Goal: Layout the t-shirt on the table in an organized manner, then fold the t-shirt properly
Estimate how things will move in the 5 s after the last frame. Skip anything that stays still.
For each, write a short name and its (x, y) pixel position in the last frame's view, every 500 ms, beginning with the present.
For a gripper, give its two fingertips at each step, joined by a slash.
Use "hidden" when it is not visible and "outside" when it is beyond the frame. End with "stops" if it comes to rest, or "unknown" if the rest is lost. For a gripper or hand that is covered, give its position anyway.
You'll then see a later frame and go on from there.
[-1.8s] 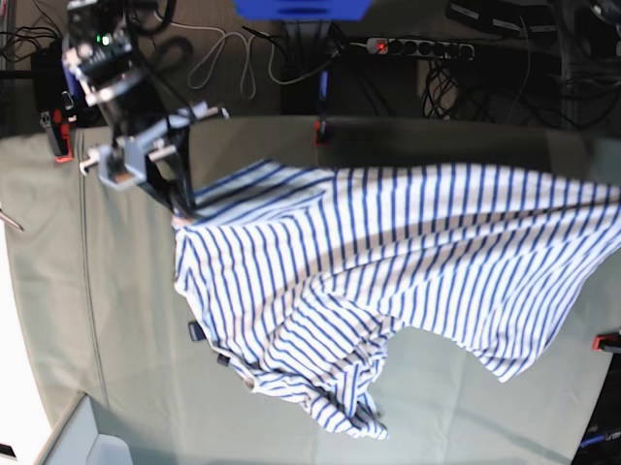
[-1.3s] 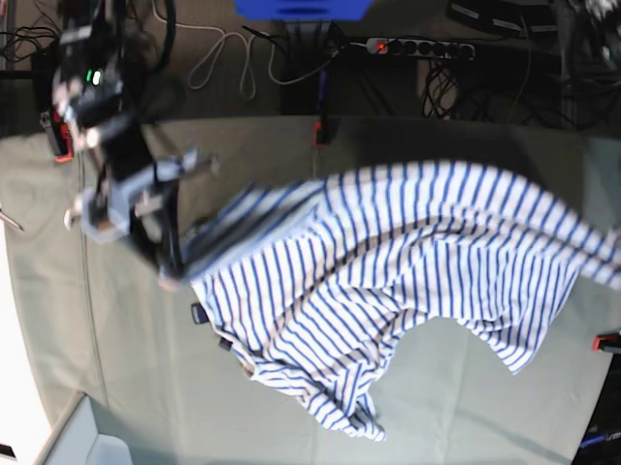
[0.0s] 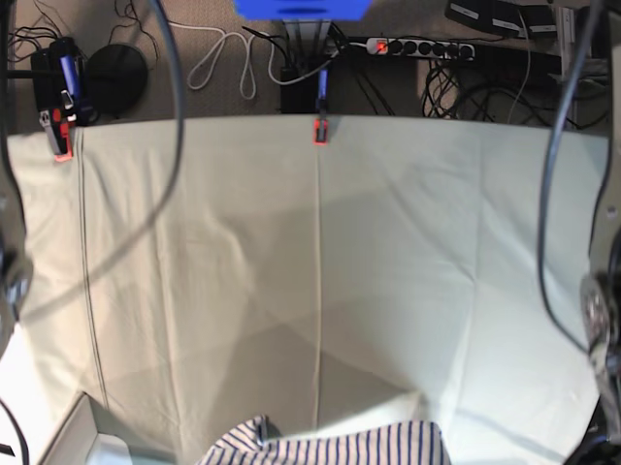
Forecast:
blue and white striped t-shirt: (335, 455) (286, 438) (310, 360) (333, 283) (336, 258) (335, 265) (333, 287) (331, 303) stops
robot's left gripper: outside (558, 429)/(557, 430) (579, 234)/(578, 234) (608, 166)/(608, 167) (596, 135)/(595, 136) (599, 149)/(598, 149) (582, 203)/(581, 203) (572, 259)/(571, 259) (567, 275)/(567, 276) (575, 281)/(541, 295) (579, 217)/(544, 238)
robot's right gripper: outside (35, 417)/(33, 417) (101, 210)/(99, 210) (80, 133)/(78, 133) (89, 104)/(87, 104) (111, 138)/(109, 139) (117, 211)/(115, 211) (105, 267)/(103, 267) (126, 288)/(124, 288) (139, 283)/(117, 285) (105, 224)/(79, 223)

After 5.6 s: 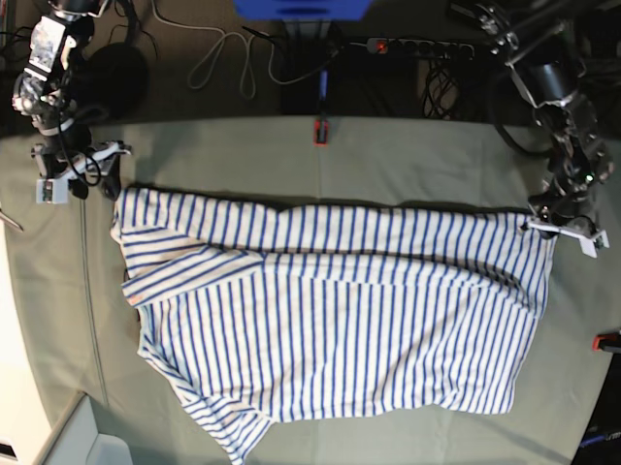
blue and white striped t-shirt: (331, 307) (331, 307) (331, 307) (333, 305) (324, 360) (314, 416) (313, 406) (318, 353) (323, 300) (323, 271) (319, 255)
robot's left gripper: (553, 226)/(543, 232) (546, 228)/(544, 229) (546, 225)/(544, 226) (553, 214)/(551, 215) (583, 316)/(581, 317) outside outside (591, 316)/(589, 317) (596, 214)/(594, 215) (572, 182)/(570, 183) (557, 155)/(555, 156)
robot's right gripper: (118, 197)/(91, 196) (146, 199)/(119, 201) (156, 198)/(129, 199) (136, 203)/(132, 204) (94, 319)/(90, 320) (58, 455)/(54, 455) (33, 461)/(29, 462) (67, 297)/(63, 298) (83, 199)/(78, 200) (96, 162)/(92, 163) (104, 135)/(100, 136)

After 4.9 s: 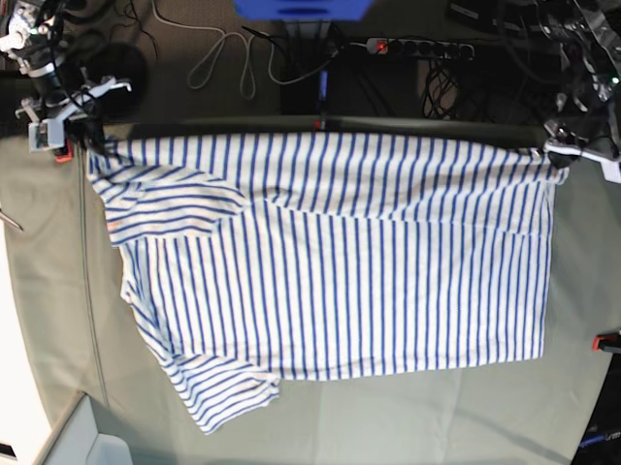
blue and white striped t-shirt: (319, 260) (318, 253) (318, 253) (318, 253) (318, 253) (318, 253) (317, 251) (313, 236) (312, 216) (310, 210) (310, 210)
robot's left gripper: (559, 158)/(557, 160) (569, 144)/(552, 156) (614, 224)/(588, 244) (585, 315)/(561, 334) (556, 283)/(532, 300) (538, 281)/(513, 295) (526, 283)/(525, 284) (530, 305)/(528, 306) (555, 257)/(553, 258) (552, 223)/(535, 231) (590, 280)/(566, 299)
robot's right gripper: (101, 145)/(97, 145) (79, 134)/(53, 134) (62, 233)/(36, 232) (134, 321)/(109, 322) (159, 301)/(136, 301) (152, 296)/(144, 296) (145, 294)/(143, 294) (106, 287)/(104, 287) (83, 231)/(81, 230) (101, 210)/(91, 210) (81, 253)/(57, 251)

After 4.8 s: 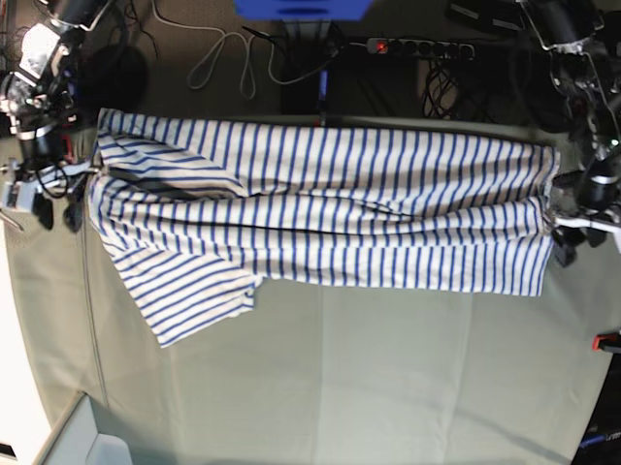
blue and white striped t-shirt: (310, 210) (310, 210) (310, 210) (310, 210) (310, 210) (310, 210) (310, 210) (315, 227) (319, 245) (320, 246) (321, 230)
robot's left gripper: (590, 244)/(563, 260) (562, 277)/(538, 295) (545, 273)/(519, 287) (533, 281)/(524, 285) (530, 281)/(529, 281) (530, 281)/(529, 281) (530, 281)/(528, 282) (534, 300)/(533, 300) (550, 361)/(548, 361) (554, 364)/(552, 365) (561, 347)/(560, 348)
robot's right gripper: (80, 228)/(57, 226) (78, 269)/(55, 266) (79, 268)/(55, 265) (128, 308)/(104, 308) (122, 268)/(99, 270) (125, 255)/(102, 257) (130, 256)/(116, 257) (103, 307)/(101, 308) (104, 379)/(101, 379) (115, 362)/(113, 362) (93, 315)/(90, 315)

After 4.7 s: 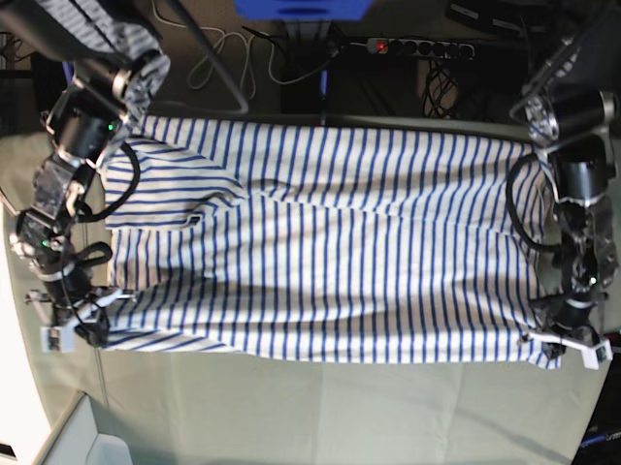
blue and white striped t-shirt: (320, 243) (322, 221) (322, 206) (321, 197) (320, 189) (320, 188) (320, 188) (316, 188) (297, 189) (278, 190) (260, 189)
robot's left gripper: (552, 353)/(551, 354) (560, 315)/(559, 316) (578, 246)/(577, 247) (567, 209)/(566, 210) (562, 196)/(561, 198) (557, 203)/(556, 204) (563, 189)/(543, 207) (561, 188)/(542, 206) (539, 198)/(537, 200) (474, 228)/(471, 228) (281, 205)/(277, 203)
robot's right gripper: (106, 342)/(103, 342) (95, 283)/(93, 283) (96, 221)/(94, 221) (99, 194)/(97, 194) (102, 183)/(100, 182) (104, 173)/(102, 173) (81, 188)/(63, 187) (149, 186)/(130, 187) (148, 175)/(130, 175) stops

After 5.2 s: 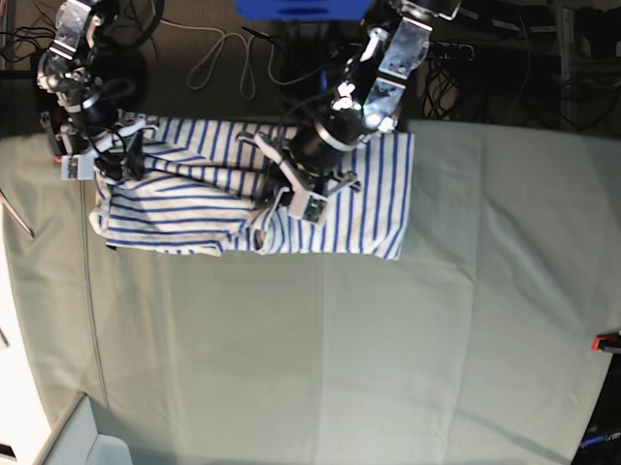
blue and white striped t-shirt: (253, 188) (252, 188) (252, 188) (252, 189) (252, 189) (252, 188) (265, 190) (279, 191) (308, 194) (324, 196) (330, 196)
robot's left gripper: (267, 202)/(262, 201) (261, 199)/(237, 187) (274, 231)/(224, 203) (451, 224)/(405, 228) (408, 220)/(363, 217) (249, 171)/(211, 139) (290, 198)/(248, 160) (573, 221)/(533, 229) (601, 193)/(563, 203) (601, 187)/(564, 197) (602, 184)/(565, 195)
robot's right gripper: (140, 175)/(122, 176) (103, 195)/(79, 192) (116, 201)/(89, 196) (131, 189)/(105, 184) (133, 187)/(129, 187) (129, 181)/(125, 180) (128, 177)/(124, 177) (188, 204)/(182, 206) (342, 201)/(337, 205) (383, 205)/(379, 210) (390, 209)/(386, 214)

